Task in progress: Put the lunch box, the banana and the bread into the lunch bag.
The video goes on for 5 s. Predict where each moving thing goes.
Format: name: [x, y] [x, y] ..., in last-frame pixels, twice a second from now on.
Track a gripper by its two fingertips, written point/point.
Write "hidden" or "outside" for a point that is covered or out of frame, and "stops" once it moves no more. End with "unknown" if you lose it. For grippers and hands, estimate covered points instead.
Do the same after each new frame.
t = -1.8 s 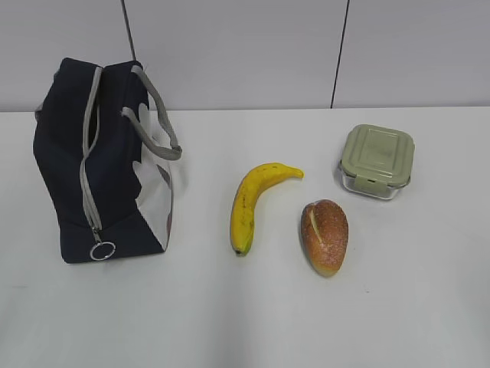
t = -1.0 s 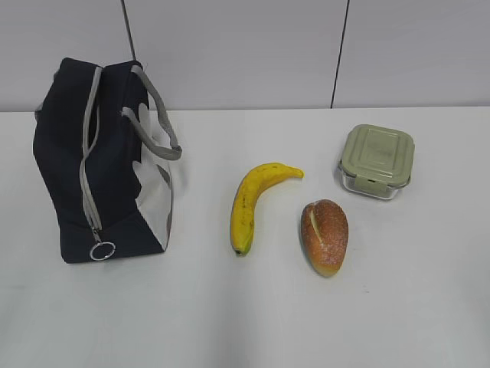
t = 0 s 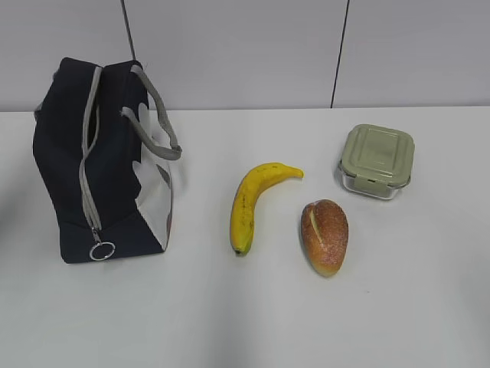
navy lunch bag with grey handles: [105, 164] [105, 164] [105, 164] [105, 164] [105, 164] [109, 165] [123, 167] [133, 170] [135, 169] stops
robot's left gripper: outside outside/[31, 55] [32, 92]/[54, 84] [51, 96]/[71, 89] [60, 93]/[62, 92] [69, 93]/[70, 93] [104, 95]/[105, 95] [117, 96]/[117, 96] [123, 92]/[123, 92] stops
robot's right gripper: outside outside outside outside outside outside outside outside outside outside [454, 184]/outside

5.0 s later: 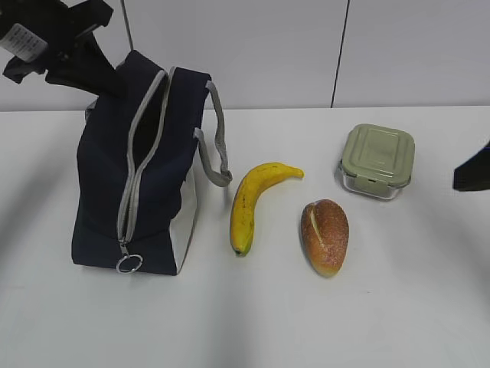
navy lunch bag with grey handles: [137, 169] [137, 169] [137, 169] [137, 169] [137, 169] [137, 169] [137, 169] [137, 169] [137, 168] [141, 165] [145, 160]
lunch box with green lid: [376, 162] [376, 162] [376, 162] [376, 162] [376, 162] [376, 162] [372, 162] [371, 156] [371, 134] [332, 98] [267, 63]
robot's left gripper: [123, 92]/[123, 92] [123, 92]/[123, 92] [122, 92]/[123, 92] [123, 92]/[123, 92] [123, 89]/[123, 89] [123, 89]/[123, 89] [123, 89]/[123, 89] [123, 89]/[123, 89] [123, 89]/[123, 89] [127, 80]/[127, 80] [129, 77]/[129, 77]
robot's right gripper: [454, 184]/outside [403, 120]/[439, 135] [411, 145]/[440, 163] [402, 145]/[428, 165] [398, 152]/[418, 173] [391, 153]/[408, 173] [388, 157]/[399, 173] [387, 154]/[395, 168] [391, 132]/[399, 147] [362, 81]/[372, 100] [287, 45]/[299, 68]

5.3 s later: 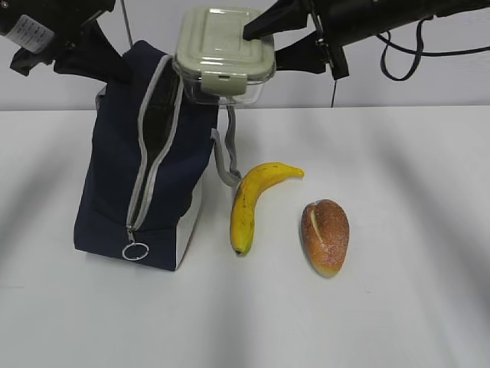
lunch box with green lid: [224, 56] [214, 108] [184, 127] [171, 137] [164, 158] [160, 178] [161, 184] [161, 186] stops
robot's left gripper: [130, 77]/[130, 77] [130, 77]/[130, 77] [131, 79]/[131, 79] [132, 81]/[132, 81] [136, 89]/[136, 89] [137, 92]/[137, 92] [136, 93]/[136, 93] [136, 94]/[136, 94] [136, 95]/[136, 95] stops
robot's right gripper: [244, 40]/[259, 65] [231, 95]/[252, 112] [193, 107]/[218, 119] [169, 118]/[195, 131] [151, 149]/[178, 161] [145, 158]/[175, 173] [173, 148]/[205, 162] [251, 82]/[282, 89] [288, 91]/[321, 90] [307, 145]/[341, 142] [281, 146]/[314, 154]

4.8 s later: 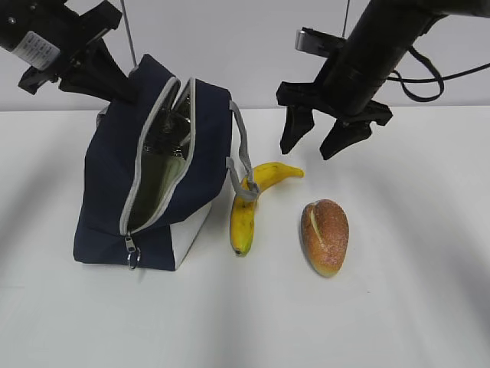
yellow banana: [252, 197] [252, 197] [252, 197] [252, 197] [252, 197] [250, 199] [250, 201] [250, 203] [251, 205] [277, 173] [285, 115]
brown bread roll: [325, 238] [325, 238] [325, 238] [325, 238] [325, 238] [325, 238] [325, 238] [325, 238] [325, 238] [336, 238] [352, 238]
robot's right gripper: [286, 151]/[320, 154] [277, 126]/[308, 140] [267, 163]/[296, 175] [242, 176]/[271, 187] [240, 184]/[269, 193] [230, 188]/[258, 198] [232, 188]/[256, 197] [232, 188]/[256, 197] [234, 192]/[252, 198] [263, 171]/[281, 174] [262, 105]/[281, 109]

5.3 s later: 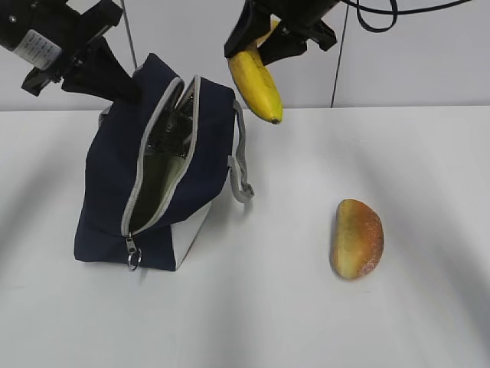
yellow banana: [255, 74] [208, 119] [171, 153] [163, 161] [156, 170] [153, 173] stops
brown bread roll: [358, 239] [359, 238] [359, 238] [359, 238] [359, 238] [359, 238] [359, 238] [359, 238] [360, 238] [361, 231] [348, 178]
robot's left gripper: [138, 98]/[139, 98] [134, 90]/[134, 90] stops
robot's right gripper: [229, 55]/[248, 64] [176, 97]/[199, 104] [145, 130]/[167, 139] [138, 128]/[172, 142] [169, 127]/[205, 132] [239, 84]/[278, 79] [335, 199]/[378, 188] [347, 188]/[390, 194] [344, 224]/[392, 232] [337, 235]/[380, 244] [332, 204]/[367, 210]

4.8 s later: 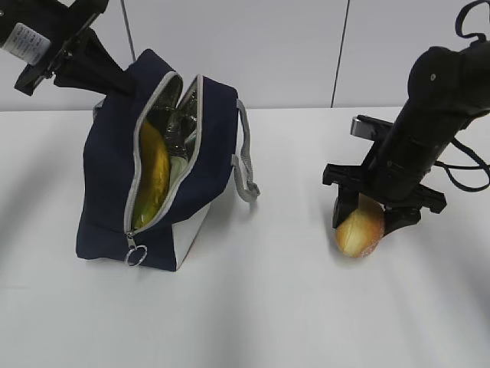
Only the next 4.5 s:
brown bread roll: [360, 222] [329, 112] [227, 106] [185, 134] [172, 155] [172, 160] stops
robot's right gripper: [337, 226]/[372, 233] [314, 120]/[347, 127] [205, 105]/[240, 112] [162, 135]/[196, 144] [152, 118]/[194, 126] [214, 95]/[253, 93] [219, 109]/[255, 109] [229, 122]/[261, 134] [222, 128]/[248, 143] [225, 138]/[231, 142]

